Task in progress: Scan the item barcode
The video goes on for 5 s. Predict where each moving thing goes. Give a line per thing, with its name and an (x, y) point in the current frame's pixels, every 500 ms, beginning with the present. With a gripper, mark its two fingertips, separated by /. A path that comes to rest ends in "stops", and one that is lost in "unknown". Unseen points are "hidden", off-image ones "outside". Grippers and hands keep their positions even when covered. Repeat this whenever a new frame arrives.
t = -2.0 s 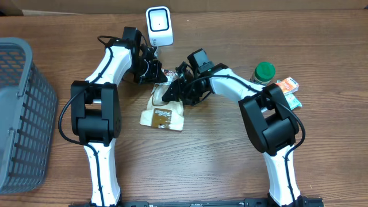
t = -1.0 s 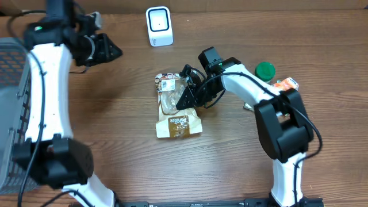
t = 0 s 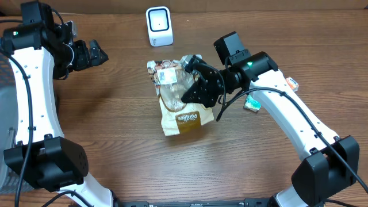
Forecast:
beige and brown snack pouch: (179, 95) hidden hidden (176, 21) (175, 20) (176, 21) (188, 38) (221, 77) (237, 96) (235, 100) (235, 100)
robot's right gripper: (186, 100)/(186, 100) (192, 1)/(192, 0) (192, 6)/(192, 6) (185, 19)/(185, 19) (184, 17)/(184, 17) (189, 16)/(189, 16) (206, 72)/(206, 72) (228, 95)/(229, 95) (243, 100)/(258, 91) (242, 87)/(269, 76) (241, 102)/(272, 88)

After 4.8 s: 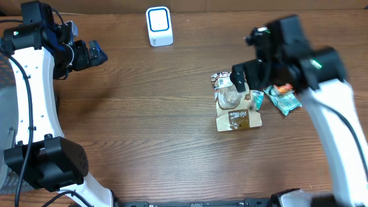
robot's left gripper: (73, 68)/(101, 58) (73, 68)/(101, 58) (73, 68)/(101, 58) (73, 68)/(101, 58) (73, 68)/(101, 58) (74, 68)/(102, 58) (74, 68)/(102, 58) (84, 59)/(118, 55) (87, 77)/(123, 80) (101, 113)/(133, 121) (104, 117)/(135, 125)
robot's right gripper: (236, 85)/(266, 74) (244, 111)/(275, 98) (257, 82)/(293, 73) (261, 110)/(294, 103) (253, 120)/(282, 115) stops

